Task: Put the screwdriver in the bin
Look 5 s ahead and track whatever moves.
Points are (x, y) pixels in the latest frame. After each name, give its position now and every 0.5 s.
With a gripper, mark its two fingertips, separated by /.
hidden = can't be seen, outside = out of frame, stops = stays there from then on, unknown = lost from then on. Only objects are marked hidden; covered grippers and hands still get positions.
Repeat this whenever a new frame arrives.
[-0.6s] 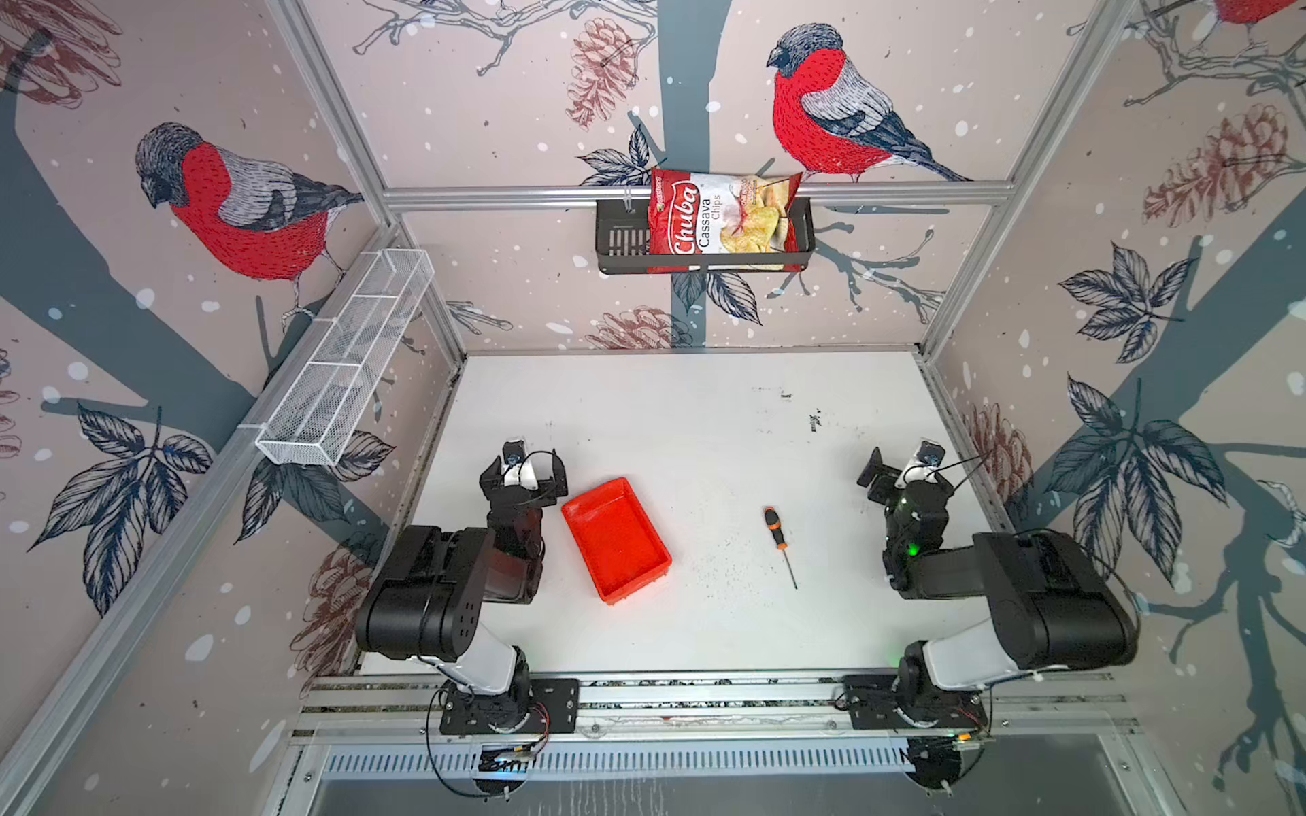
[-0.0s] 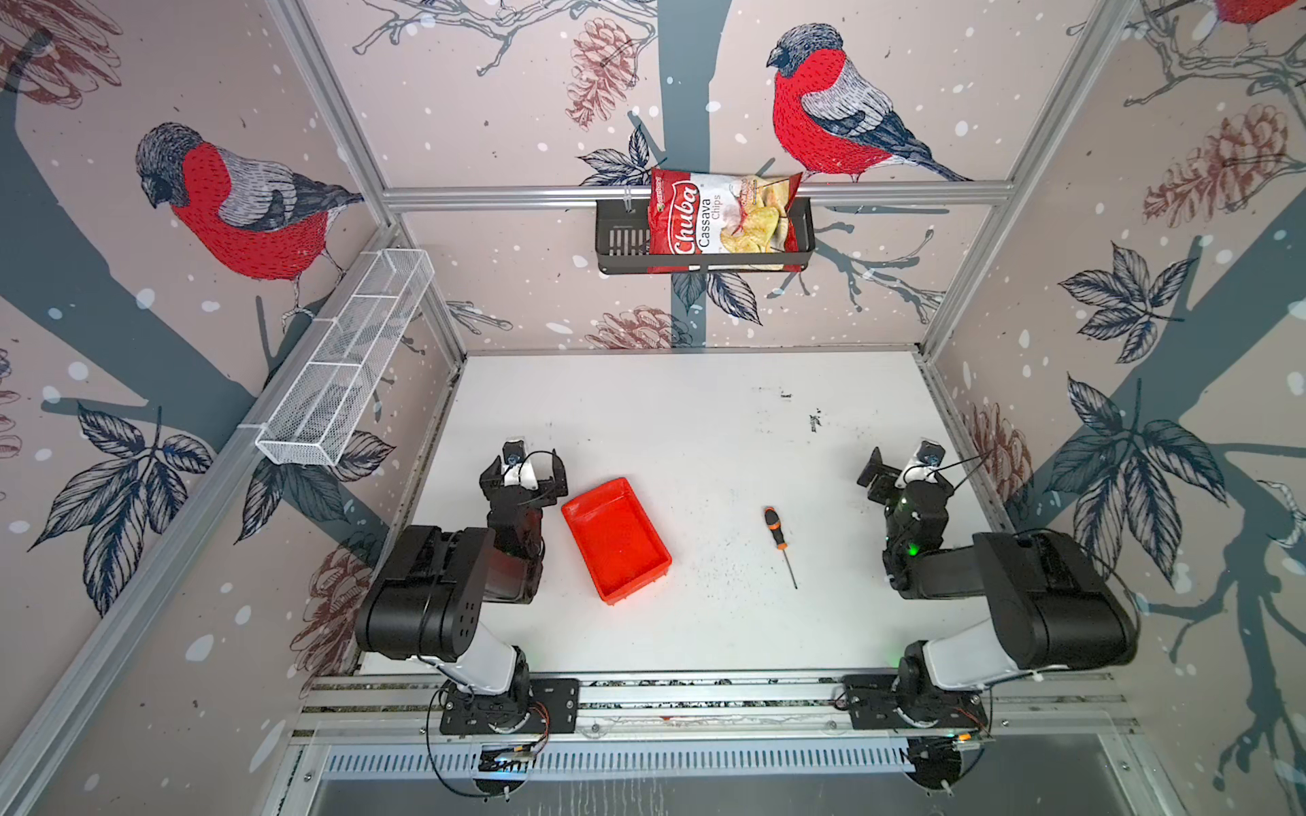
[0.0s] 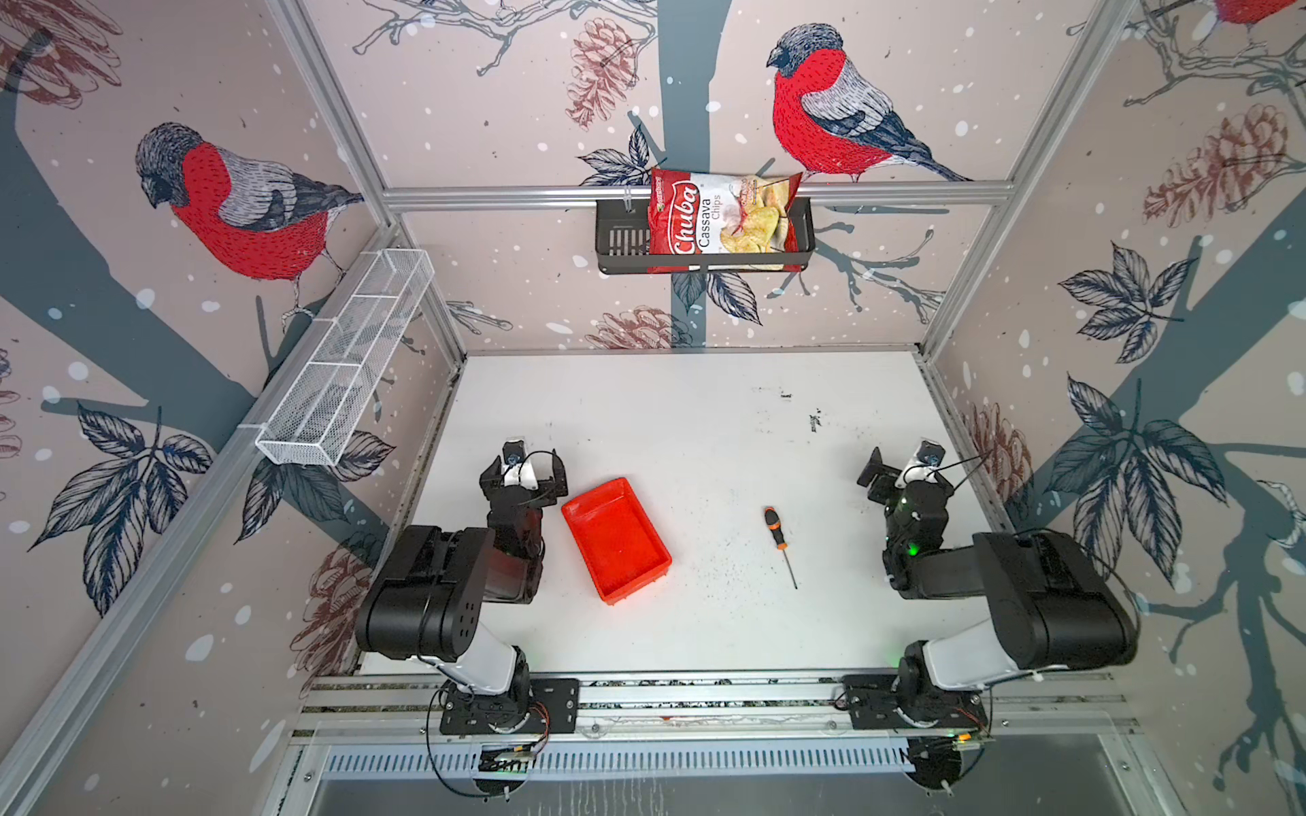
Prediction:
orange and black screwdriver: (780, 543) (780, 543) (780, 543) (780, 543) (780, 543) (780, 541) (777, 530) (766, 508) (744, 482) (712, 463) (695, 459)
robot's left gripper: (502, 455)/(552, 450) (507, 451)/(556, 447) (545, 408)/(596, 416) (625, 409)/(666, 442) (647, 450)/(676, 495) (649, 450)/(677, 497) (649, 450)/(677, 498) (644, 446)/(677, 486) (633, 444)/(671, 459) (670, 447)/(691, 448) (690, 444)/(697, 444)
robot's right gripper: (875, 450)/(926, 465) (870, 451)/(921, 464) (845, 428)/(898, 435) (760, 457)/(807, 454) (759, 531)/(788, 528) (776, 548)/(779, 548) (780, 550)/(780, 550) (772, 532)/(772, 532) (743, 498)/(743, 498) (712, 483)/(712, 483) (698, 482)/(698, 482)

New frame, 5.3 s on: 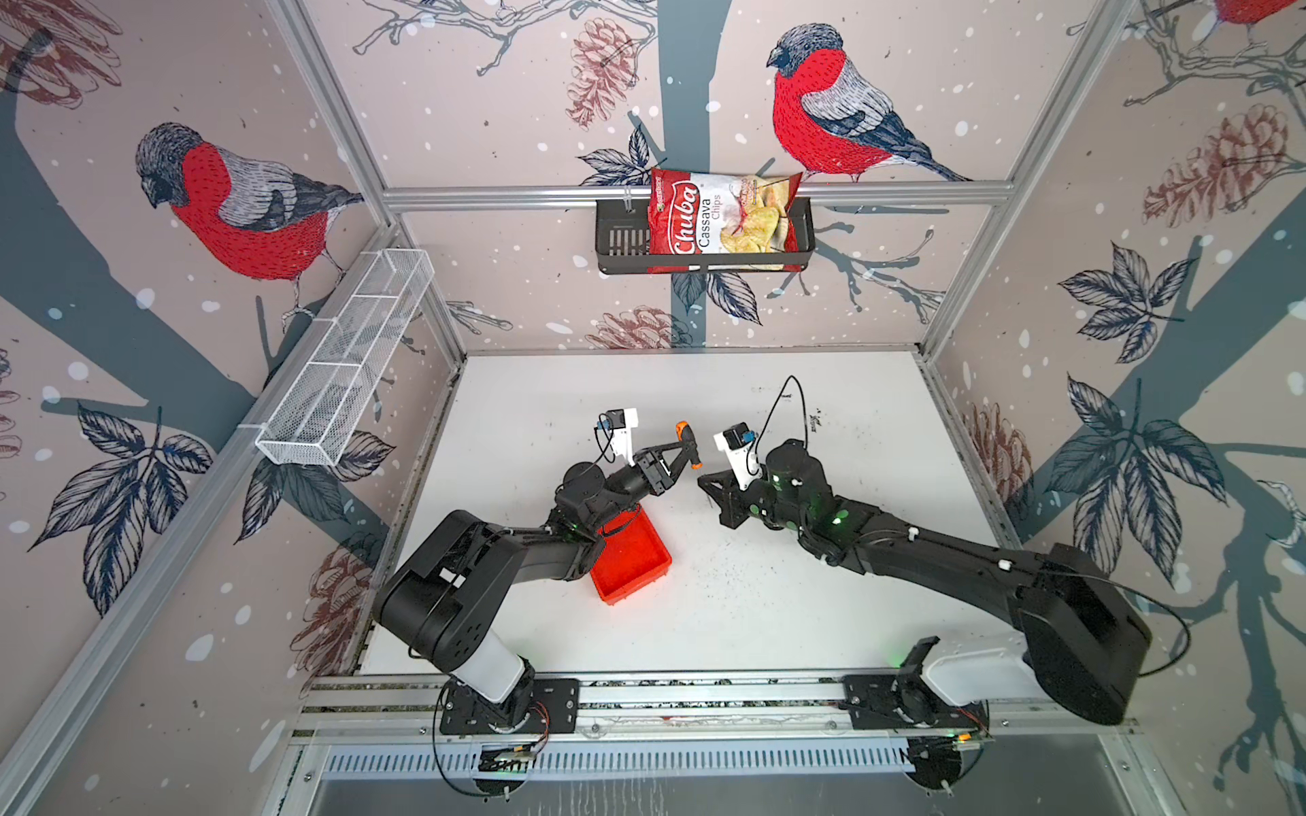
orange and black screwdriver: (694, 459) (692, 457) (674, 455) (639, 473) (621, 505) (620, 519) (620, 523) (626, 527) stops
robot's left gripper: (691, 444)/(696, 444) (694, 448)/(697, 448) (681, 447)/(684, 446) (640, 460)/(646, 459) (619, 496)/(626, 494) (616, 515)/(624, 514) (619, 524)/(627, 523) (610, 516)/(634, 511) (598, 458)/(645, 452) (564, 412)/(615, 415) (503, 455)/(553, 450)
robot's right gripper: (697, 481)/(697, 481) (695, 480)/(695, 480) (681, 491)/(705, 469) (671, 503)/(698, 467) (667, 517)/(688, 472) (662, 535)/(677, 486) (663, 544)/(677, 495) (666, 536)/(682, 488) (688, 490)/(714, 451) (766, 427)/(810, 411) (857, 434)/(911, 442)

